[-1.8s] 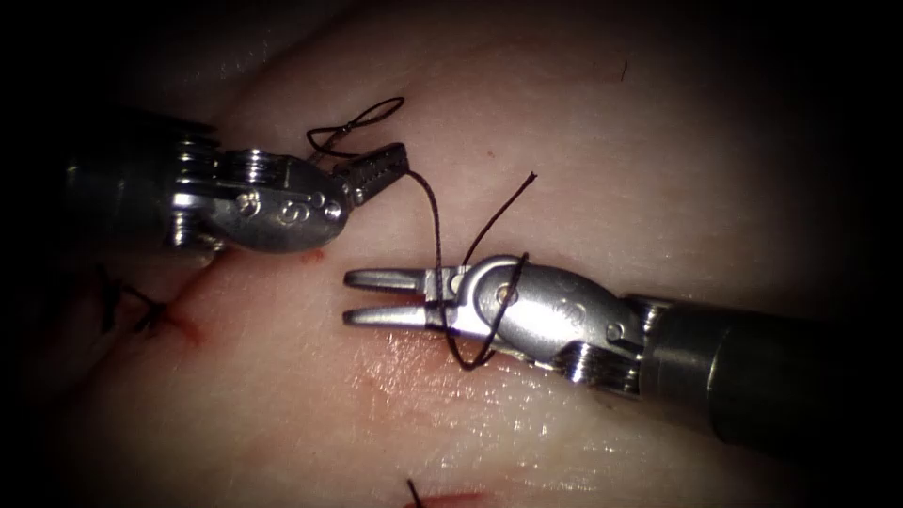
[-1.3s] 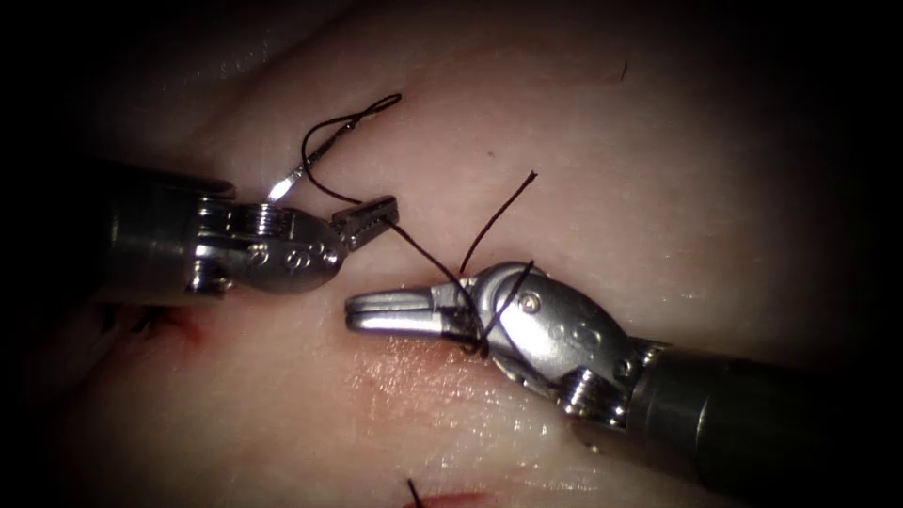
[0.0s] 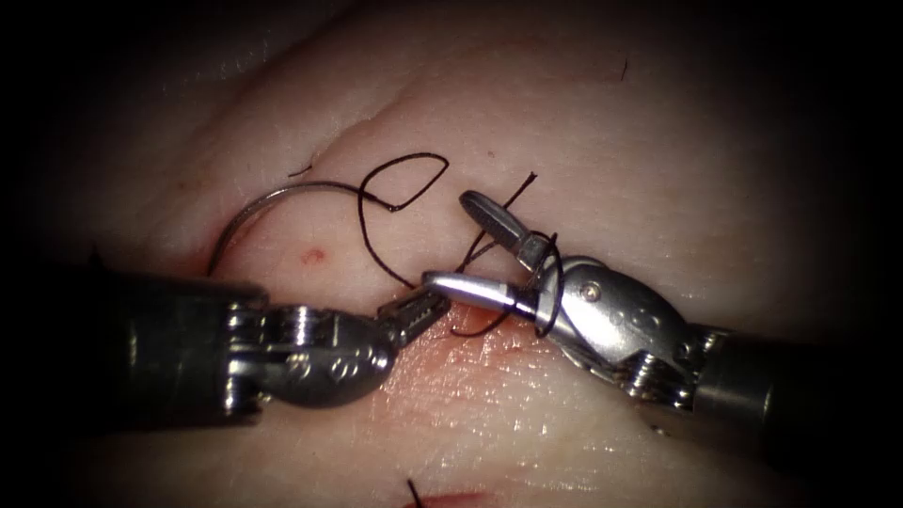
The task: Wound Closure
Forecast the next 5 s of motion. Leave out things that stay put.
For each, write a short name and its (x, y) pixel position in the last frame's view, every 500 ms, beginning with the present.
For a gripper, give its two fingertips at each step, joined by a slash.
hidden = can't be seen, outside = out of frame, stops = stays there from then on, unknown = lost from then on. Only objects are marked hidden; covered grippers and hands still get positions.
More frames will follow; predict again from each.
curved suture needle: (282, 193) (282, 192) (282, 192) (282, 192) (284, 192) (283, 192) (269, 192) (273, 187) (276, 154) (278, 119) (279, 110)
black suture thread: (446, 254) (454, 261) (459, 257) (456, 250) (450, 248) (437, 248) (409, 216) (413, 183) (418, 176) (424, 177) (429, 182)
left gripper: (440, 291)/(447, 306) (453, 302)/(459, 320) (466, 293)/(472, 310) (466, 283)/(472, 300) (456, 276)/(461, 293) (413, 223)/(419, 241) (357, 114)/(361, 133) outside outside outside outside
right gripper: (463, 196)/(425, 281) (476, 244)/(460, 272) (504, 213)/(474, 254) (510, 185)/(467, 238) (482, 197)/(454, 230) (457, 246)/(450, 257) (449, 301)/(442, 312) (444, 344)/(438, 354) (442, 362)/(436, 373) (437, 375)/(431, 388) (431, 396)/(425, 409)

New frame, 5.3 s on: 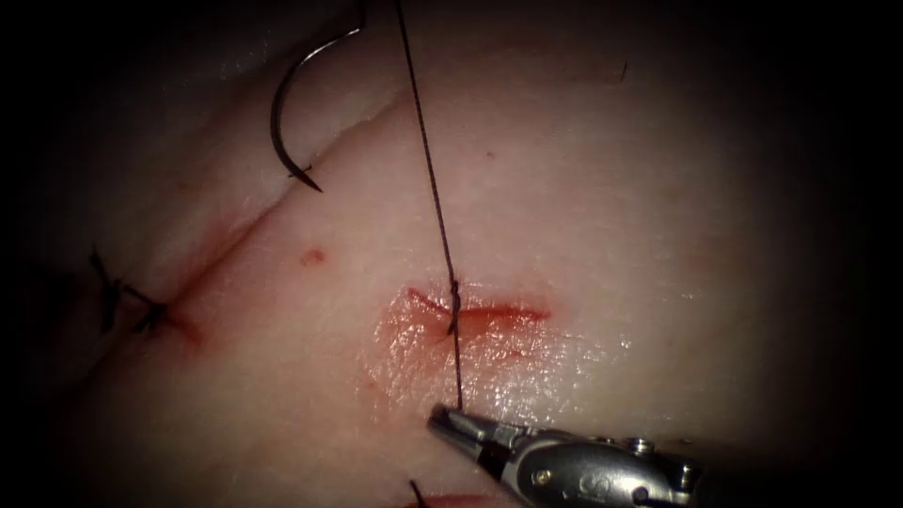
curved suture needle: (279, 104) (278, 100) (275, 102) (270, 108) (264, 113) (268, 134) (278, 166) (287, 190) (287, 190) (287, 193) (283, 198)
black suture thread: (432, 183) (431, 188) (437, 202) (449, 221) (461, 239) (460, 254) (451, 266) (444, 276) (441, 278) stops
left gripper: outside outside outside outside (336, 71)/(343, 92) (353, 90)/(359, 111) (382, 123)/(387, 143) (403, 150)/(407, 168) (395, 150)/(399, 169) (388, 152)/(392, 172) (384, 158)/(388, 178)
right gripper: (436, 409)/(430, 422) (425, 433)/(419, 446) (434, 416)/(429, 429) (457, 371)/(452, 384) (479, 326)/(475, 338) (477, 325)/(475, 339) (458, 355)/(461, 370) (438, 377)/(451, 399) (412, 373)/(459, 418) (407, 383)/(462, 431) (433, 414)/(461, 438)

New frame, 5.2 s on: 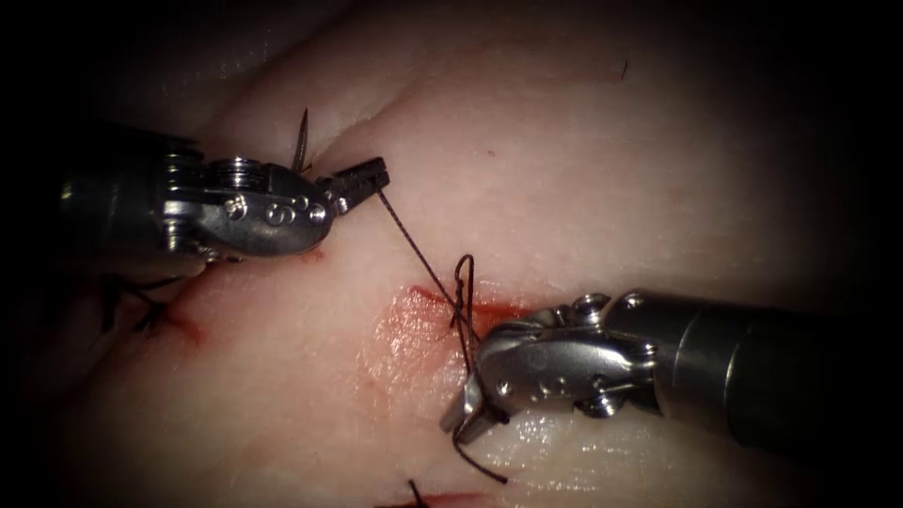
curved suture needle: (282, 200) (274, 200) (266, 199) (258, 199) (240, 261) (244, 311) (265, 349) (278, 364) (282, 370) stops
black suture thread: (436, 281) (432, 326) (428, 371) (423, 416) (421, 411) (423, 409) (426, 408) (423, 406) (422, 405) (413, 395) (390, 385)
right gripper: (443, 426)/(460, 440) (450, 365)/(463, 380) (456, 304)/(467, 319) (463, 243)/(470, 258) (465, 223)/(470, 237) (459, 206)/(460, 220) (448, 192)/(445, 205) (445, 183)/(442, 197) (455, 176)/(452, 202) (483, 181)/(483, 256) (468, 249)/(476, 334)

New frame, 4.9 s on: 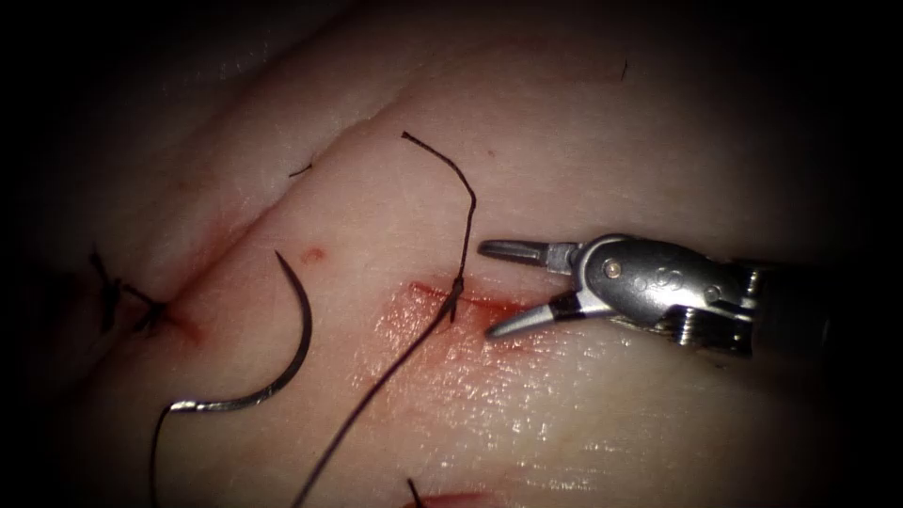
curved suture needle: (286, 368) (290, 370) (295, 378) (309, 404) (311, 404) (312, 404) (308, 400) (268, 366) (202, 274) (208, 248) (207, 241)
black suture thread: (384, 381) (410, 396) (411, 401) (408, 402) (407, 400) (418, 395) (397, 341) (216, 237) (125, 107) (150, 77) (170, 63)
left gripper: outside outside outside outside outside outside outside (241, 369)/(246, 389) (250, 0)/(255, 6) outside (305, 17)/(306, 28)
right gripper: (478, 248)/(487, 333) (427, 250)/(431, 340) (381, 253)/(379, 345) (363, 256)/(361, 346) (362, 256)/(359, 344) (358, 269)/(356, 340) (379, 291)/(377, 319) (497, 283)/(486, 372) (573, 281)/(555, 368) (574, 266)/(553, 352) (573, 262)/(552, 348)

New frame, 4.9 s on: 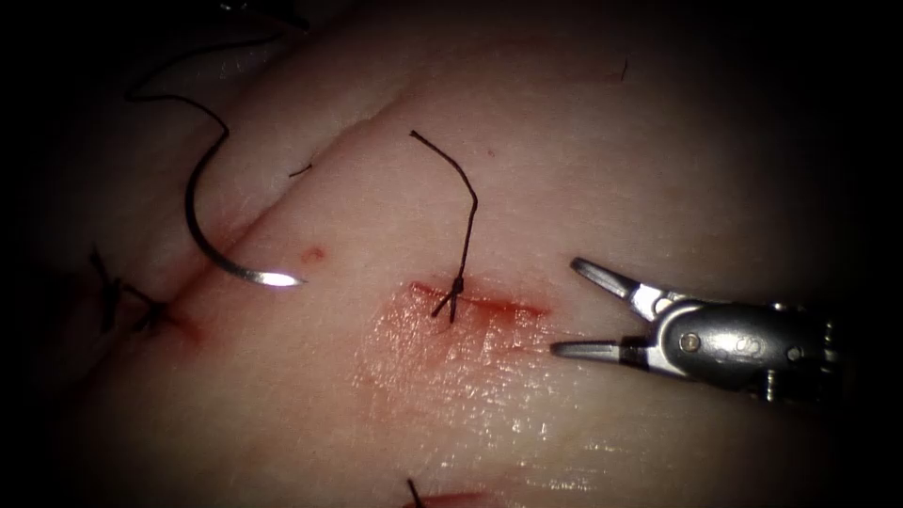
curved suture needle: (207, 241) (207, 241) (210, 226) (202, 220) (209, 238) (245, 335) (265, 344) (272, 337) stops
black suture thread: (181, 56) (127, 87) (209, 34) (174, 50) (273, 152) (293, 267) (297, 281) (258, 262) (190, 238) (220, 245) (264, 257)
left gripper: (305, 17)/(306, 28) outside outside outside (251, 51)/(312, 216) (269, 134)/(324, 283) (283, 163)/(321, 289) (246, 125)/(279, 246) (176, 56)/(215, 185) (226, 23)/(262, 141) (311, 22)/(339, 128)
right gripper: (573, 262)/(552, 349) (573, 260)/(553, 346) (571, 258)/(552, 344) (568, 263)/(547, 349) (565, 267)/(545, 354) (563, 271)/(544, 359) (556, 277)/(538, 364) (551, 282)/(533, 368) (548, 287)/(530, 372) stops

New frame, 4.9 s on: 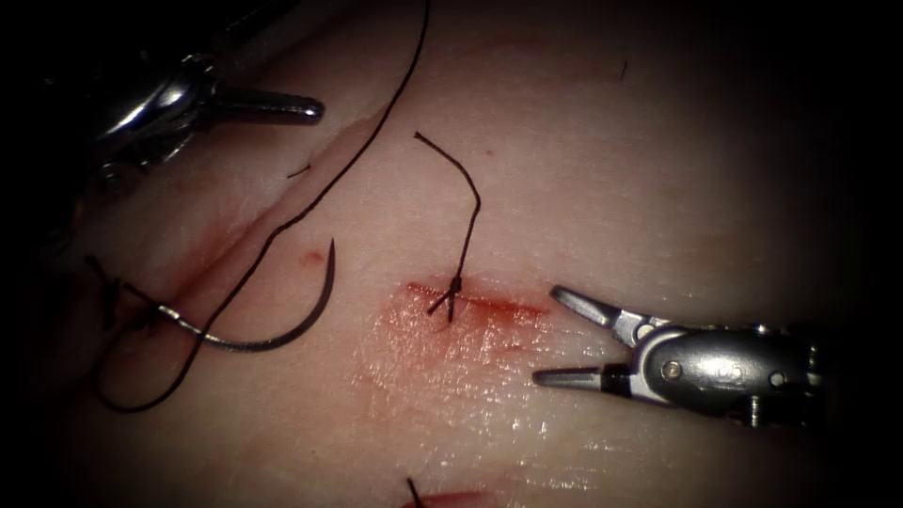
left gripper: (289, 4)/(322, 110) (397, 93)/(409, 198) (433, 106)/(429, 186) (456, 122)/(443, 170) (443, 131)/(431, 168) (444, 129)/(430, 171) (448, 136)/(444, 151) (461, 152)/(457, 168) (469, 172)/(466, 189) (471, 179)/(468, 197) (479, 180)/(476, 199)
right gripper: (552, 292)/(533, 377) (552, 292)/(533, 377) (552, 292)/(533, 377) (552, 292)/(534, 377) (554, 292)/(535, 378) (559, 280)/(539, 366) (525, 288)/(515, 328) (491, 270)/(475, 318) (462, 233)/(438, 304) (429, 214)/(402, 282) (405, 206)/(375, 273)

